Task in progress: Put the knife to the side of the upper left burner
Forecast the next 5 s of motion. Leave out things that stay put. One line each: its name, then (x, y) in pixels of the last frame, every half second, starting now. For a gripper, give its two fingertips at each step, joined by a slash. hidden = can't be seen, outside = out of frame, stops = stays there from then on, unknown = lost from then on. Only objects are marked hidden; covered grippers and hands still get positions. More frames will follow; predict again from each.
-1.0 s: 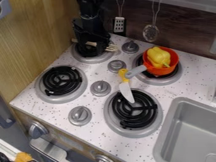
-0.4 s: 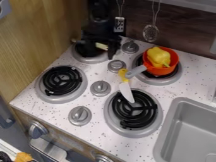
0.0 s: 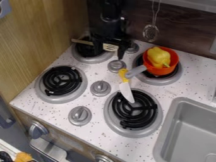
toy knife with yellow handle: (126, 86) (126, 86) (126, 86) (126, 86) (126, 86) (126, 87) (126, 87) (121, 85) (115, 83) (107, 81) (100, 79)
black robot gripper: (97, 54)/(120, 60) (104, 64)/(125, 67) (106, 69)/(126, 68) (108, 73)/(128, 70) (111, 78)/(132, 73) (110, 80)/(132, 74) (112, 79)/(130, 75) (111, 77)/(125, 74) (104, 73)/(118, 72) (98, 71)/(111, 70) (89, 69)/(104, 68)

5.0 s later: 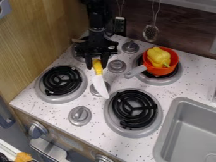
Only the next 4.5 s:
toy knife with yellow handle: (100, 79) (82, 78) (59, 74) (55, 66) (56, 61) (57, 58) (58, 58) stops
black robot gripper: (89, 69)/(104, 68) (78, 67)/(92, 69) (66, 63)/(77, 67) (64, 56)/(73, 61) (65, 51)/(73, 57) (65, 49)/(75, 56) (65, 47)/(79, 56) (66, 47)/(83, 57) (71, 52)/(88, 63) (79, 59)/(96, 70)

